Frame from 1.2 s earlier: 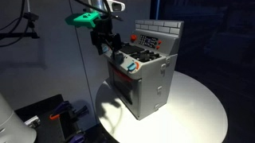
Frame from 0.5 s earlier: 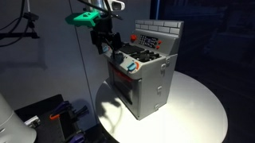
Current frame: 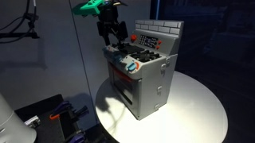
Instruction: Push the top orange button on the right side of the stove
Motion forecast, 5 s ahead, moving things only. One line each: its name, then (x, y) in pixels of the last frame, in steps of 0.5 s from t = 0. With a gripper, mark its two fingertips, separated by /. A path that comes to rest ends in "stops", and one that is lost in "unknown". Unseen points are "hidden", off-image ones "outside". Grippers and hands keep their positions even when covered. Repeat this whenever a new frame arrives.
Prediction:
black robot gripper: (108, 45)/(121, 47) (122, 41)/(135, 44) (134, 42)/(146, 45) (140, 43)/(152, 46) (141, 43)/(153, 46) (146, 42)/(156, 46) (151, 42)/(161, 47) (155, 42)/(164, 47) (158, 42)/(167, 47) stops

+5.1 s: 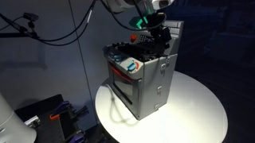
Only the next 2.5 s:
black robot gripper: (159, 42)/(167, 48) (159, 42)/(168, 48) (158, 42)/(166, 47) (155, 42)/(164, 46) (142, 41)/(151, 45) (129, 36)/(138, 40)

